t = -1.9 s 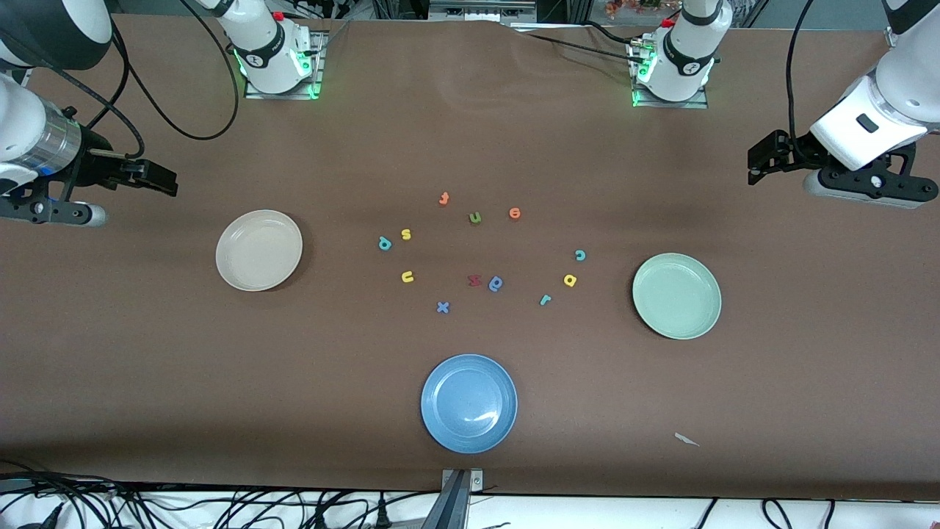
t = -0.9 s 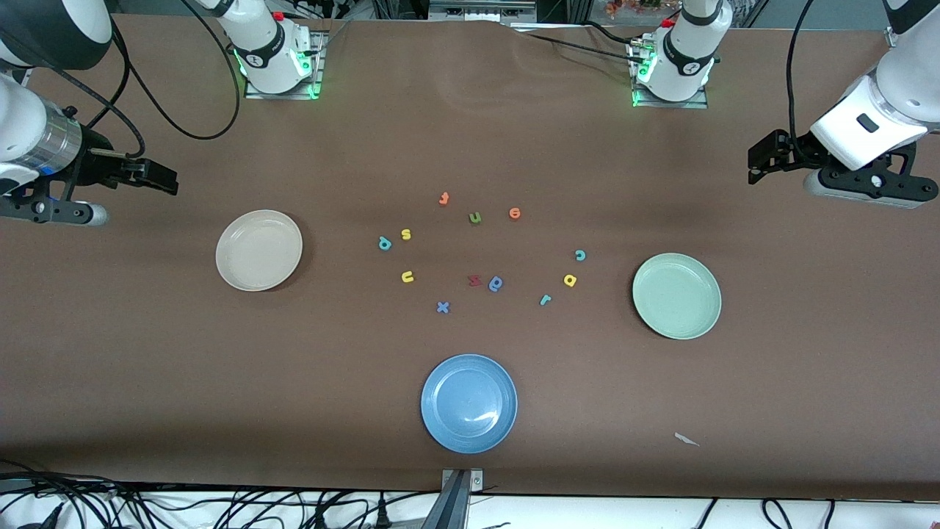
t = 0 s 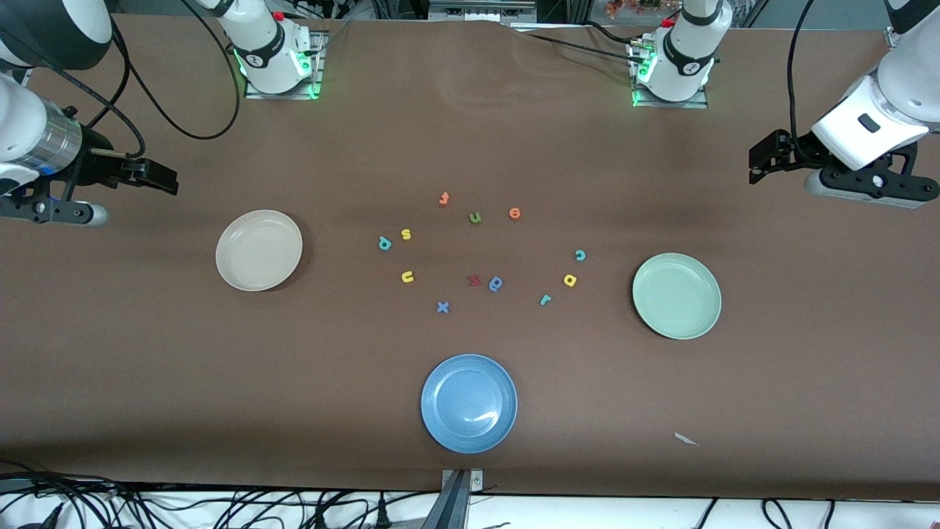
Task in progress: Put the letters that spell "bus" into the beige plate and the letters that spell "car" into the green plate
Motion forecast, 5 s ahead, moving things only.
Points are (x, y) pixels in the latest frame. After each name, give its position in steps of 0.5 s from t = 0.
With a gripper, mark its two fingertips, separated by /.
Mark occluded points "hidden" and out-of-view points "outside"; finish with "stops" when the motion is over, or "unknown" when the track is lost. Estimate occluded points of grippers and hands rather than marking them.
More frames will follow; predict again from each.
robot's left gripper: (753, 178)/(812, 187) (753, 178)/(812, 187) (753, 178)/(812, 187) (753, 178)/(812, 187) (753, 178)/(813, 187) (754, 178)/(813, 187) (754, 178)/(813, 187) (754, 178)/(813, 187) (754, 178)/(813, 187) (753, 176)/(812, 185) (715, 185)/(769, 197)
robot's right gripper: (121, 184)/(174, 190) (121, 184)/(174, 190) (121, 184)/(174, 190) (121, 184)/(174, 190) (121, 184)/(175, 190) (121, 184)/(175, 190) (121, 184)/(175, 190) (121, 184)/(175, 190) (121, 184)/(175, 190) (121, 184)/(175, 190) (161, 198)/(212, 202)

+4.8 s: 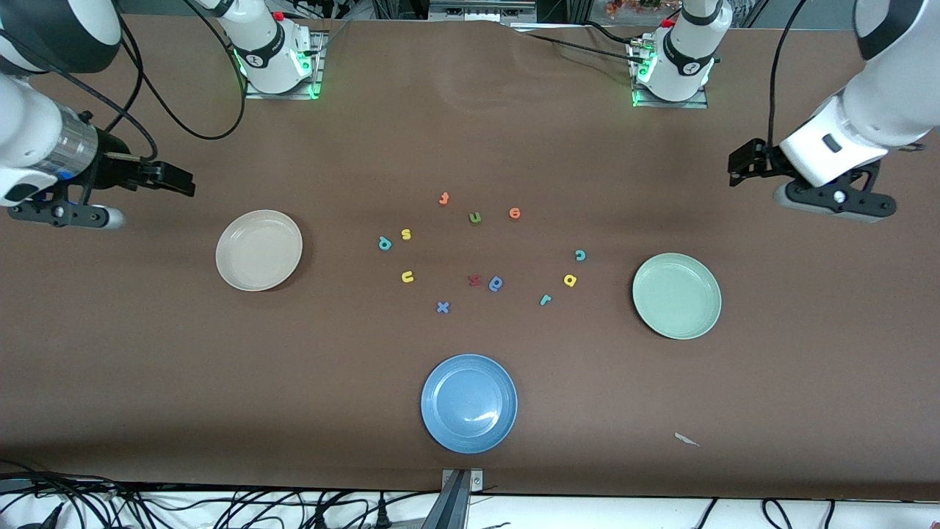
teal letter c: (580, 254) (580, 254) (580, 254) hidden hidden hidden hidden hidden hidden (679, 291) (679, 291)
robot's left gripper: (735, 180)/(792, 190) (673, 215)/(722, 228) (598, 255)/(640, 268) (567, 252)/(604, 262) (572, 253)/(597, 259) (572, 253)/(591, 257) (572, 253)/(582, 255) (612, 269)/(623, 271) (668, 290)/(683, 294) (600, 277)/(639, 287) (562, 264)/(586, 276)
robot's right gripper: (139, 186)/(190, 191) (233, 231)/(280, 235) (331, 260)/(374, 263) (368, 276)/(407, 281) (386, 272)/(424, 275) (388, 275)/(422, 277) (393, 276)/(418, 278) (398, 277)/(415, 278) (402, 276)/(413, 277) (344, 285)/(356, 285) (267, 257)/(280, 256)

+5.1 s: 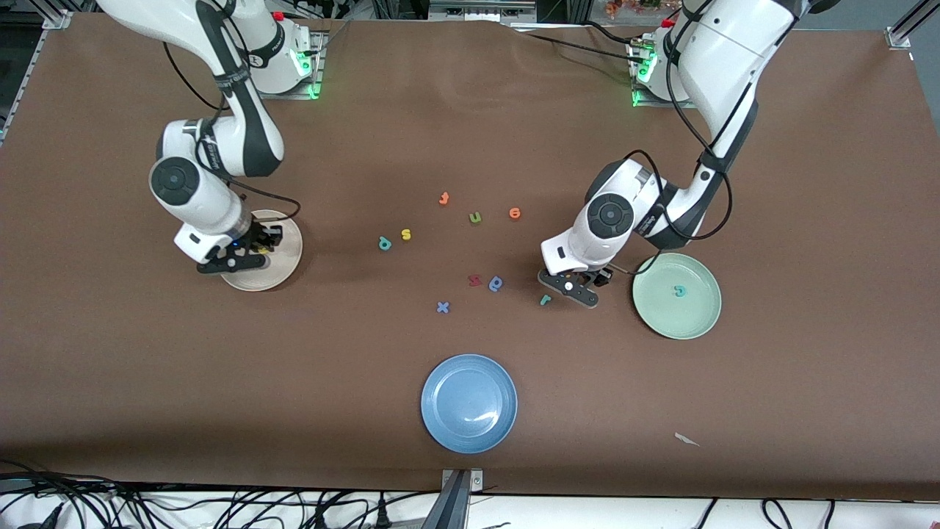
robot's left gripper: (560, 267)/(584, 279) (558, 273)/(581, 286) (564, 278)/(576, 285) (581, 285)/(592, 291) (656, 300)/(668, 307) (623, 288)/(654, 308) (561, 282)/(594, 309) (541, 278)/(573, 302) (540, 278)/(572, 303) (537, 282)/(567, 305) (537, 289)/(558, 307)
robot's right gripper: (258, 250)/(271, 249) (248, 245)/(279, 241) (310, 244)/(348, 247) (347, 251)/(383, 259) (360, 248)/(394, 257) (363, 246)/(394, 254) (368, 246)/(394, 253) (375, 246)/(393, 251) (378, 247)/(390, 250) (379, 247)/(389, 250) (367, 248)/(377, 251)

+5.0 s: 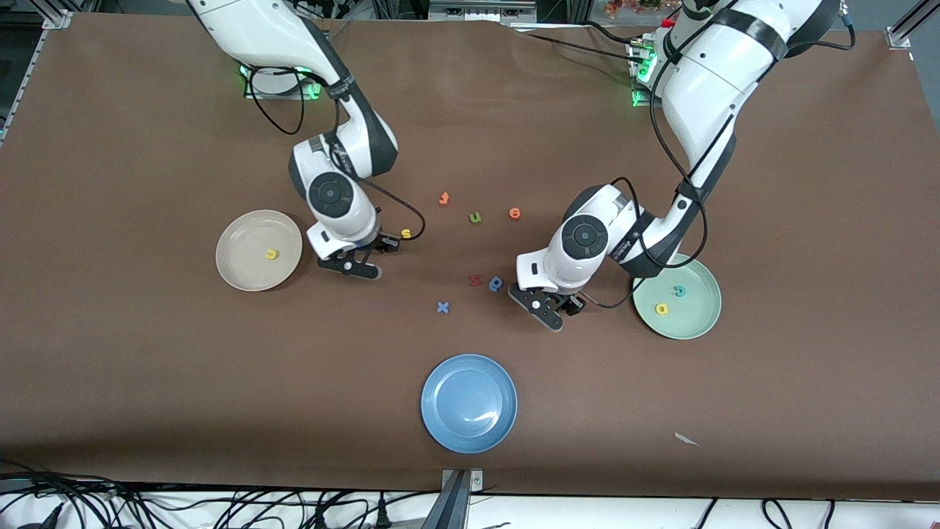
robot's left gripper: (537, 289)/(558, 306) (540, 296)/(553, 307) (545, 306)/(549, 309) (601, 311)/(605, 314) (642, 294)/(651, 299) (635, 289)/(670, 308) (662, 261)/(711, 278) (736, 235)/(798, 247) (747, 206)/(806, 214) (752, 198)/(810, 205) (761, 185)/(820, 191)
robot's right gripper: (371, 247)/(381, 249) (299, 254)/(310, 255) (248, 231)/(260, 231) (242, 233)/(272, 234) (318, 235)/(356, 243) (368, 237)/(405, 243) (385, 234)/(421, 236) (383, 234)/(418, 234) (390, 235)/(411, 235) stops

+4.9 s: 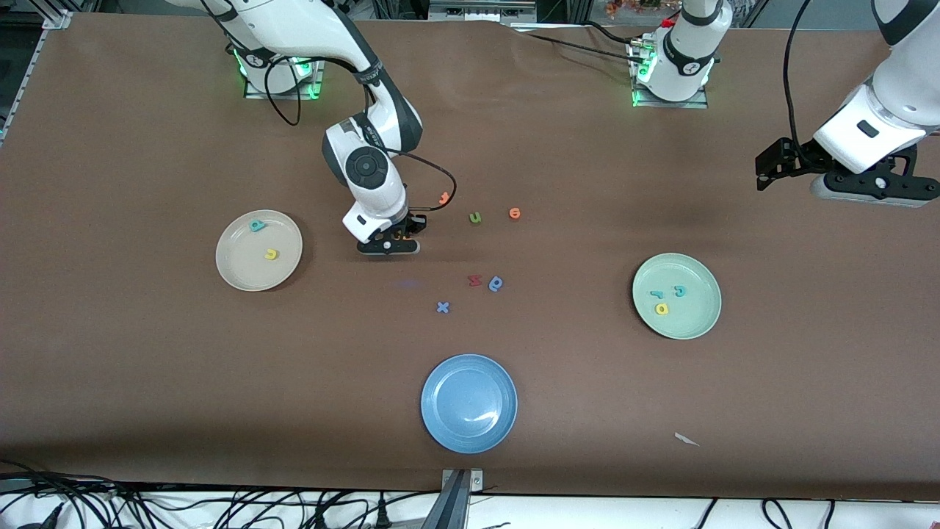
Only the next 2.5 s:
robot's right gripper: (398, 235)/(406, 235) (370, 240)/(379, 241) (282, 238)/(292, 238) (254, 236)/(274, 234) (226, 227)/(267, 225) (194, 218)/(238, 217)

